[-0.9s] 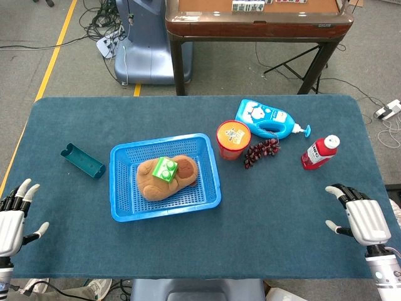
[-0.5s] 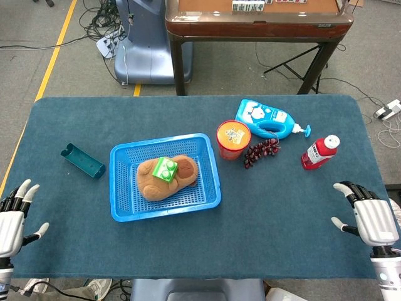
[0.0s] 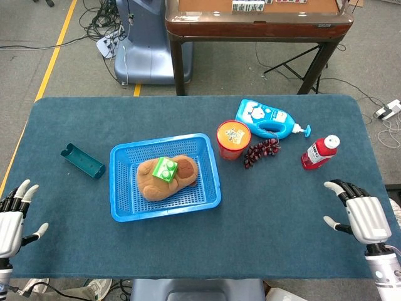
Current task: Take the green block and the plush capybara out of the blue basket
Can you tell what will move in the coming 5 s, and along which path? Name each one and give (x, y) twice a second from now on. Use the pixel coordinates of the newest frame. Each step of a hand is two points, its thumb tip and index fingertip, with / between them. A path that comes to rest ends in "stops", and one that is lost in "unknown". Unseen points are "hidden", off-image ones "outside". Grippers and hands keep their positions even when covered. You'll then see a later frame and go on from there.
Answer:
green toy block: (165, 170) (165, 170) (165, 170) (163, 170) (174, 165) (238, 172) (258, 170) (258, 164) stops
left robot hand: (47, 224)/(38, 186) (43, 228)/(33, 189) (34, 231)/(22, 193) (29, 233)/(15, 194) (27, 231)/(13, 192) (35, 228)/(24, 189) (43, 225)/(34, 187) (62, 216)/(57, 176) (112, 202)/(120, 162) (138, 197)/(148, 159) (150, 193)/(160, 157)
right robot hand: (324, 218)/(325, 183) (259, 203)/(241, 167) (207, 191)/(183, 158) (174, 183)/(155, 156) (179, 176)/(165, 153) (242, 184)/(231, 160) (272, 196)/(256, 161) (283, 189)/(269, 147) (307, 189)/(299, 142) (309, 191)/(302, 143) (311, 191)/(305, 143)

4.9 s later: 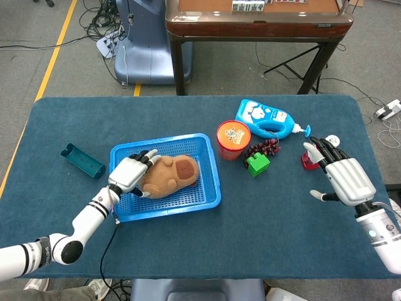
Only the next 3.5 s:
brown plush capybara: (167, 177) (171, 176) (160, 170) (122, 150) (68, 152) (69, 177) (78, 180) (78, 180)
left robot hand: (150, 193)/(160, 157) (151, 190)/(160, 159) (143, 182)/(149, 154) (103, 171)/(103, 139) (56, 174)/(49, 144) (56, 199)/(49, 163) (58, 197)/(46, 155) (58, 209)/(44, 168)
right robot hand: (311, 191)/(304, 144) (313, 190)/(308, 142) (314, 189)/(310, 140) (312, 189)/(308, 141) (311, 190)/(306, 143) (316, 189)/(314, 140) (334, 197)/(336, 149) (347, 221)/(357, 176)

